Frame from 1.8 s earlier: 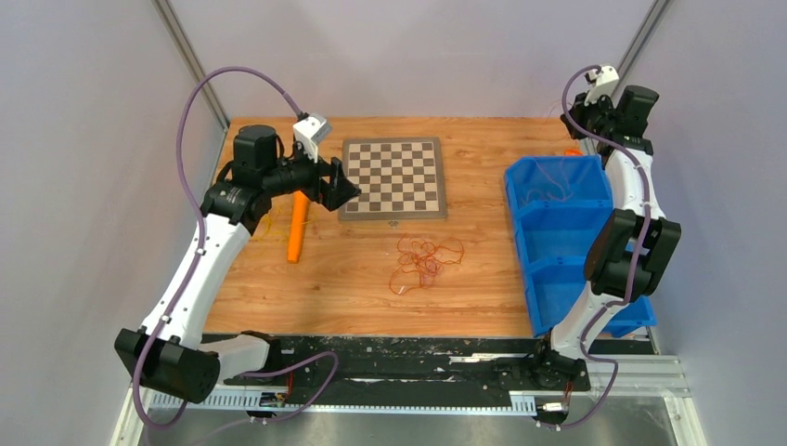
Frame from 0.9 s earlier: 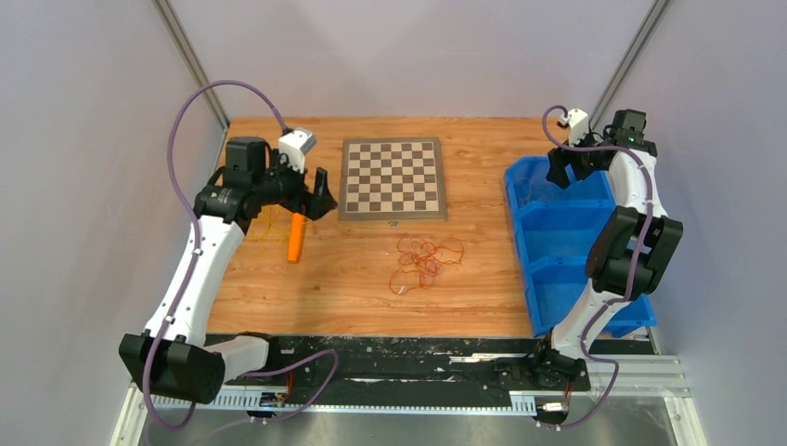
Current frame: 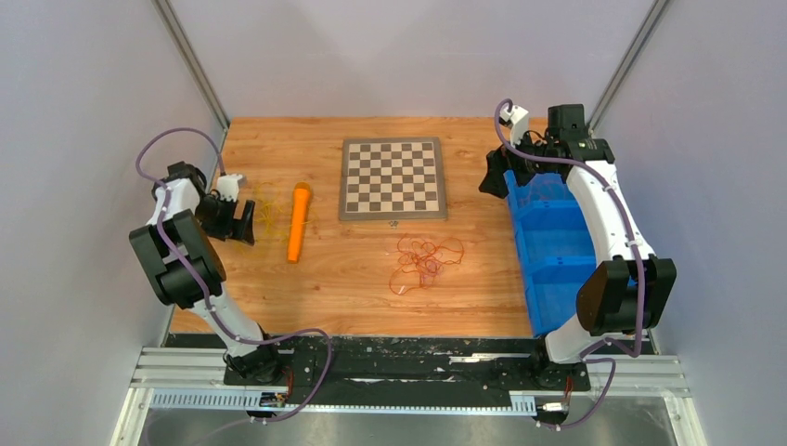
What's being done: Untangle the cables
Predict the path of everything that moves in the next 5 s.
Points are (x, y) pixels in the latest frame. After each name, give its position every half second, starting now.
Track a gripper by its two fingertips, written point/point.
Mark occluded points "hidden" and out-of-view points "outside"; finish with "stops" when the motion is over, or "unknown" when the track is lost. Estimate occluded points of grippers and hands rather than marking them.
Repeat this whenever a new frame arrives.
yellow cable: (262, 219) (262, 219) (313, 151) (363, 140) (426, 176) (497, 183) (543, 201) (559, 195) (560, 195) (517, 216) (495, 236)
robot's left gripper: (226, 239)/(252, 243) (239, 237)/(239, 237) (265, 123)/(265, 123) (371, 121)/(371, 121) (387, 121)/(388, 126) (374, 125)/(387, 145) (371, 136)/(385, 157) (366, 152)/(382, 171) (366, 153)/(382, 171) (364, 162)/(381, 179) (364, 168)/(381, 185)
robot's right gripper: (480, 188)/(502, 168) (477, 186)/(499, 166) (425, 173)/(439, 144) (367, 172)/(376, 126) (398, 157)/(398, 156) (512, 107)/(513, 106) (577, 123)/(578, 122) (628, 72)/(629, 71) (650, 30)/(651, 29) (512, 166)/(513, 165) (488, 227)/(489, 227)

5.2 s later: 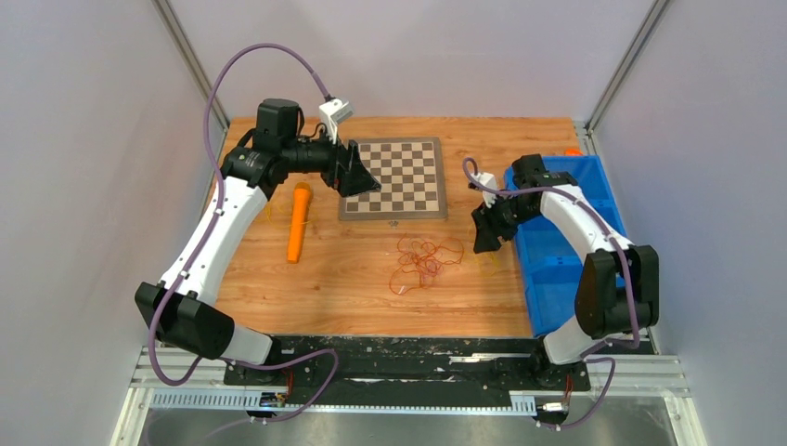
yellow cable: (491, 243) (488, 246) (488, 246) (525, 198) (556, 239) stops
yellow cable: (266, 203) (266, 203) (266, 203) (266, 203) (266, 203) (266, 203) (266, 203) (266, 203) (280, 189) (320, 163) (373, 175)
robot's left gripper: (364, 169)/(381, 185) (362, 177)/(378, 194) (359, 179)/(376, 196) (358, 181)/(376, 198) (349, 184)/(369, 200) (235, 194)/(263, 184) (245, 214)/(271, 203) (260, 207)/(272, 204) (263, 179)/(263, 179) (339, 116)/(339, 116) (392, 124)/(392, 124)
robot's right gripper: (476, 250)/(485, 239) (469, 267)/(490, 248) (485, 252)/(486, 252) (536, 191)/(537, 190) (559, 227)/(571, 218) (539, 200)/(568, 182) (530, 200)/(560, 185) (527, 198)/(559, 185) (520, 190)/(549, 176) (443, 183)/(462, 150) (369, 184)/(381, 150)

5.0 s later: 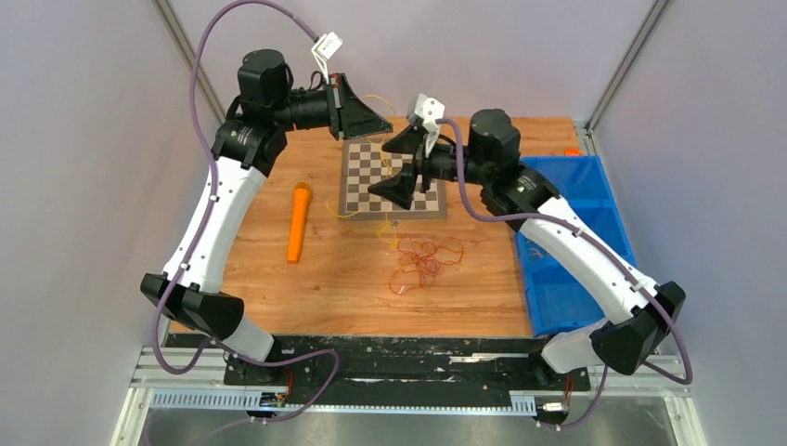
yellow cable: (371, 176) (413, 172) (505, 205) (558, 236) stops
red cable: (429, 257) (429, 257) (429, 257) (429, 257) (429, 257) (429, 257) (429, 257) (429, 257) (429, 257) (429, 257) (412, 236)
thin pink cable: (424, 267) (424, 267) (424, 267) (424, 267) (424, 267) (424, 267) (424, 267) (424, 267) (424, 267) (424, 267) (409, 263)
robot's left gripper: (391, 125)/(391, 125) (376, 120)/(388, 123) (373, 148)/(387, 156) (369, 158)/(384, 169) (359, 172)/(376, 187) (353, 194)/(370, 208) (362, 232)/(374, 236) (364, 237)/(375, 241) (365, 235)/(376, 240) (359, 224)/(372, 242) (386, 197)/(399, 231)
robot's right gripper: (370, 185)/(383, 147) (418, 163)/(418, 162) (502, 199)/(503, 198) (564, 214)/(564, 213) (577, 245)/(578, 232) (555, 218)/(568, 182) (440, 253)/(451, 231) (442, 252)/(448, 236) (446, 255)/(450, 234) (449, 248)/(450, 247) (413, 204)/(413, 203)

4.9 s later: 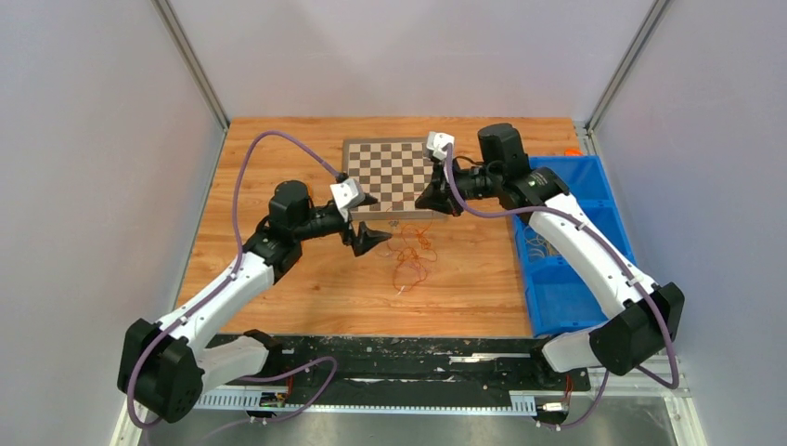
red cable: (414, 241) (399, 201) (412, 118) (438, 153) (530, 206) (562, 266) (556, 242) (565, 255) (586, 278) (578, 298) (575, 301)
orange cable: (409, 259) (397, 243) (386, 274) stops
thin pink cable: (411, 264) (397, 256) (380, 279) stops
robot's left gripper: (378, 202)/(392, 234) (405, 218)/(413, 234) (380, 251)/(385, 257) (362, 240)/(376, 259) (360, 234)/(376, 259) (372, 221)/(388, 245) stops
robot's right gripper: (417, 204)/(417, 203) (401, 134)/(402, 133) (433, 46)/(434, 45) (451, 99)/(452, 98) (560, 157)/(561, 156) (602, 215)/(604, 215) (599, 199)/(600, 199) (640, 186)/(642, 186) (628, 213)/(630, 213) (587, 286)/(588, 285) (606, 275)/(607, 275)

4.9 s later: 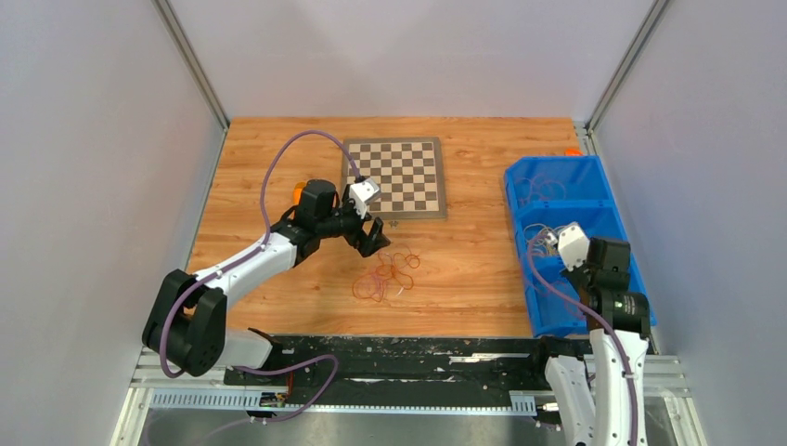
thin pink cable: (380, 280) (380, 280) (380, 280) (380, 280) (380, 280) (380, 280) (380, 280) (380, 280) (381, 273) (388, 254) (382, 214)
robot's left gripper: (372, 219)/(390, 242) (373, 218)/(390, 240) (373, 221)/(390, 243) (361, 207)/(380, 224) (335, 219)/(352, 225) (345, 260)/(354, 260) (362, 252)/(368, 251) (375, 253)/(383, 252) (389, 249)/(389, 249) (391, 205)/(391, 205) (376, 160)/(376, 160)
robot's right gripper: (600, 286)/(601, 285) (625, 246)/(627, 246) (610, 297)/(611, 296) (562, 269)/(593, 246) (470, 245)/(486, 224) (400, 261)/(408, 248) (393, 256)/(401, 247) (413, 257)/(422, 246) (421, 262)/(430, 249) (386, 230)/(399, 203) (374, 231)/(379, 222)

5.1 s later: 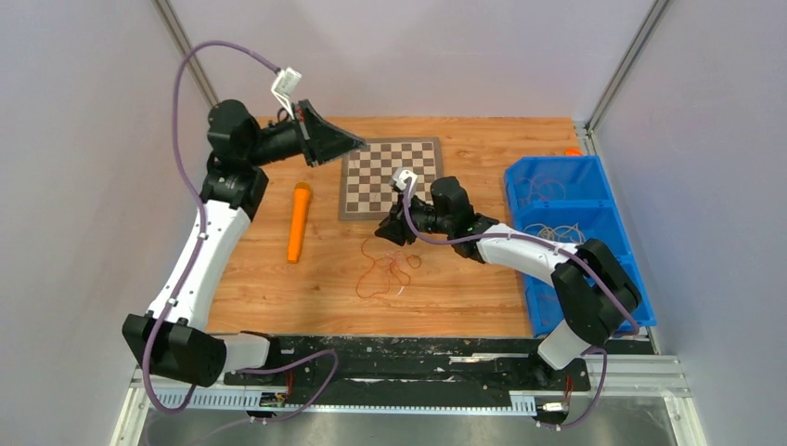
orange cable: (386, 270) (387, 271) (391, 270) (407, 263) (401, 270) (394, 275) (394, 268) stops
thin pink cable: (380, 206) (352, 132) (352, 145) (377, 183) (385, 215) (383, 197) (389, 183) (395, 178) (399, 197) (403, 215) (405, 254)
robot's left gripper: (366, 142)/(366, 142) (346, 85)/(346, 85) (348, 104)/(348, 104) (363, 174)/(363, 174) (363, 169)/(363, 169) (363, 187)/(363, 187) (363, 186)/(363, 186) (379, 191)/(379, 191) (410, 198)/(410, 198) (409, 206)/(409, 206) (411, 205)/(411, 205)
robot's right gripper: (375, 232)/(379, 226) (383, 249)/(386, 243) (385, 235)/(385, 233) (394, 175)/(394, 173) (393, 216)/(393, 215) (397, 192)/(397, 191) (397, 153)/(398, 152) (419, 156)/(420, 155) (413, 191)/(414, 189) (425, 170)/(427, 166) (412, 201)/(426, 159)

